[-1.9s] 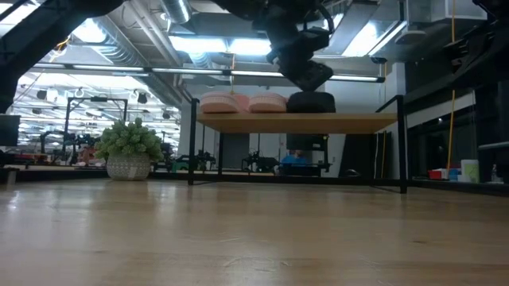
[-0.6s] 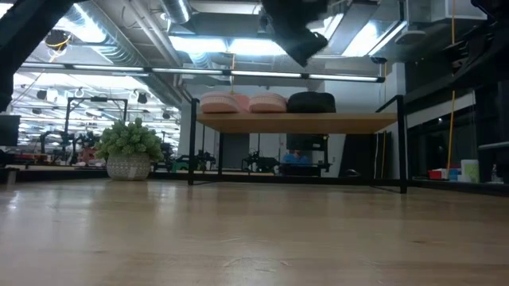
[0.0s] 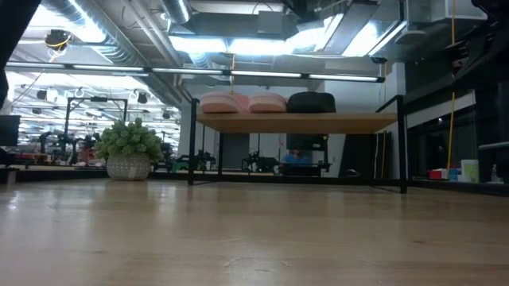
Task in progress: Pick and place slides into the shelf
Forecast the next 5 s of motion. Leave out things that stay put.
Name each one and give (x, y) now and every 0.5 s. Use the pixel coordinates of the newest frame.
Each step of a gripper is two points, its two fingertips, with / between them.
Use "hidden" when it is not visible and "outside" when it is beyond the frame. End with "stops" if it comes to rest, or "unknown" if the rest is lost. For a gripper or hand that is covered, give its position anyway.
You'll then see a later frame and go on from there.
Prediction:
robot's left gripper: (301, 13)/(304, 16) outside outside outside outside outside outside outside outside outside outside
robot's right gripper: (454, 88)/(453, 88) (453, 86)/(452, 86) (453, 85)/(452, 85) (453, 85)/(452, 85) (453, 85)/(452, 85) (451, 72)/(449, 72) (449, 64)/(448, 64) (451, 64)/(449, 64) (451, 62)/(449, 62) (459, 57)/(457, 57) (458, 56)/(456, 57)

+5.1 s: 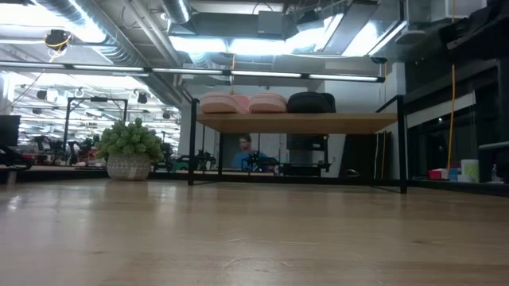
robot's right gripper: (457, 52)/(456, 52) (455, 31)/(453, 32) (455, 31)/(453, 32) (455, 31)/(453, 32) (455, 31)/(453, 32) (455, 31)/(453, 32) (456, 31)/(454, 32) (455, 25)/(453, 26) stops

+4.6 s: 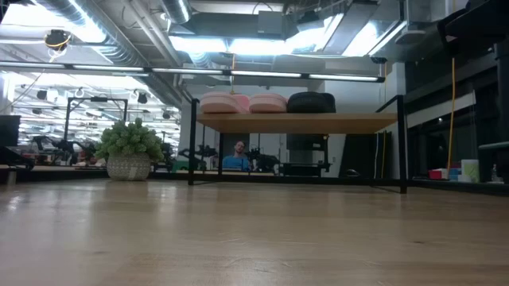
black slide sandal: hidden hidden hidden hidden hidden (52, 124) (135, 58) (188, 38) (221, 28) (226, 22) (231, 17)
robot's left gripper: outside outside outside outside outside (37, 75)/(38, 75) (160, 20)/(160, 20) (206, 5)/(206, 5) outside outside outside
robot's right gripper: (455, 25)/(453, 26) (455, 25)/(453, 26) (455, 27)/(453, 28) (455, 28)/(453, 29) (455, 30)/(454, 31) (456, 38)/(455, 39) (455, 29)/(453, 30) outside outside outside outside

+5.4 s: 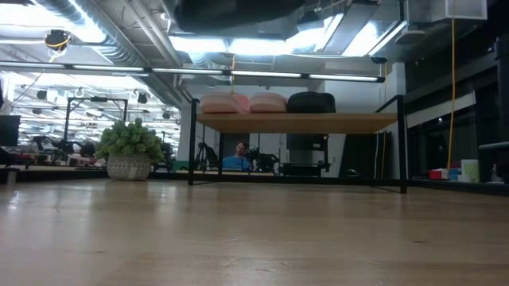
black slide sandal: (235, 12) (232, 9) (228, 6) (224, 4) (223, 3) (252, 6) (291, 14) (331, 25) (361, 36) (368, 46) (365, 47)
robot's right gripper: outside outside outside outside outside outside outside outside outside (404, 8)/(404, 8) (402, 8)/(402, 8)

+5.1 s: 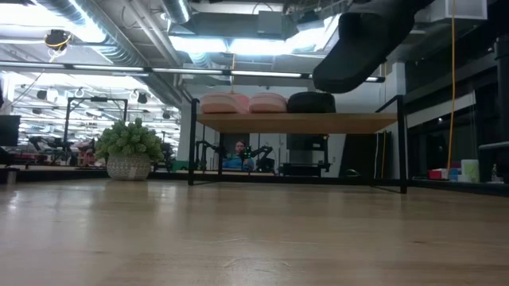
black slide sandal: (364, 46) (365, 44) (366, 55) (366, 83) (358, 75) (355, 88) (358, 93) (361, 95) (360, 92) (359, 95) (355, 99)
robot's left gripper: outside outside (278, 16)/(279, 18) (293, 8)/(294, 10) stops
robot's right gripper: (401, 6)/(401, 6) outside (394, 17)/(394, 17) (389, 54)/(389, 54) (380, 37)/(380, 37) (375, 63)/(375, 63) (376, 75)/(376, 75) (375, 78)/(375, 78) (372, 73)/(372, 73) (372, 76)/(372, 76) (365, 95)/(365, 95)

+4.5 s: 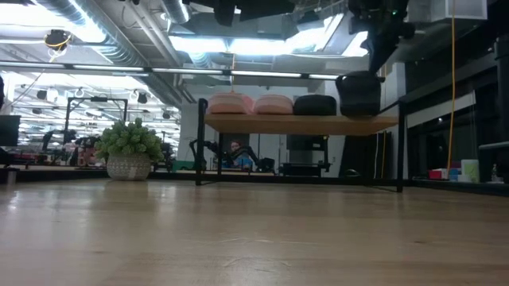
black slide sandal: (359, 95) (355, 99) (352, 102) stops
robot's right gripper: (372, 76)/(372, 76) (365, 95)/(365, 95) (362, 97)/(362, 97) (360, 97)/(360, 97) (357, 103)/(357, 103) (352, 104)/(352, 104) (353, 104)/(351, 104) (354, 100)/(352, 99) (351, 77)/(351, 77) (359, 52)/(359, 53) (374, 27)/(374, 27)

